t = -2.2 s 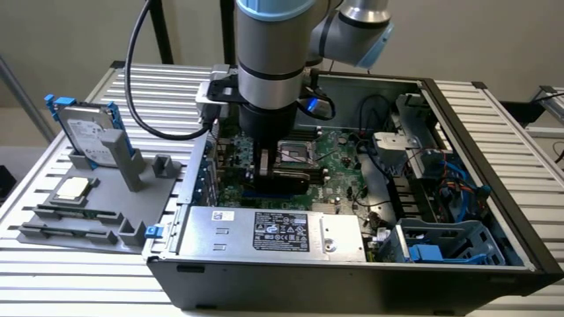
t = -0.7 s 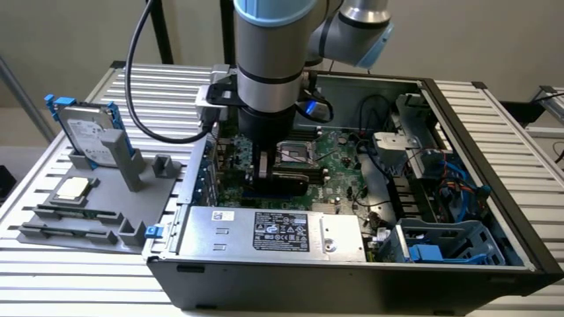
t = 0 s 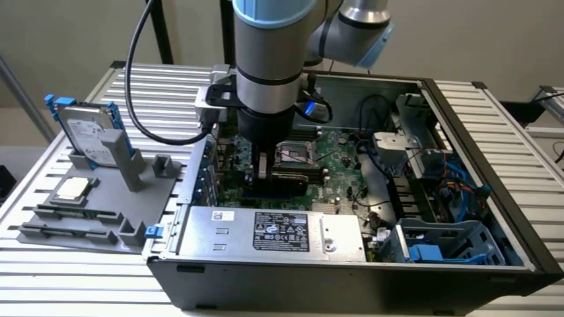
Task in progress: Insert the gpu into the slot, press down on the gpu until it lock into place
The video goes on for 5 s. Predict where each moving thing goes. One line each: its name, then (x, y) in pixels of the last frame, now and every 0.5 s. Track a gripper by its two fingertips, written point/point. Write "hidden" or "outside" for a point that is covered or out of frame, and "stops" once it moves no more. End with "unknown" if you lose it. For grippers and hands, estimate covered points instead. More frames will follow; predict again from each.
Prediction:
gripper: (261, 174)/(261, 182) (261, 174)/(261, 182) (261, 174)/(261, 183) (261, 168)/(261, 179) (261, 162)/(261, 171) (261, 165)/(261, 166) stops

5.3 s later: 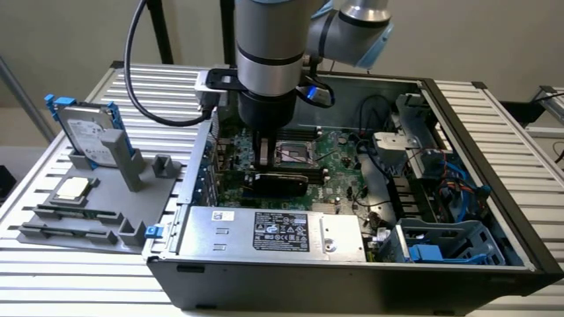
gripper: (262, 167)/(262, 167) (262, 168)/(262, 168) (262, 169)/(262, 170) (261, 168)/(261, 168) (260, 163)/(260, 163) (252, 162)/(252, 162) (242, 161)/(242, 162) (234, 161)/(234, 161) (228, 161)/(228, 161) (224, 161)/(224, 162) (223, 160)/(223, 160)

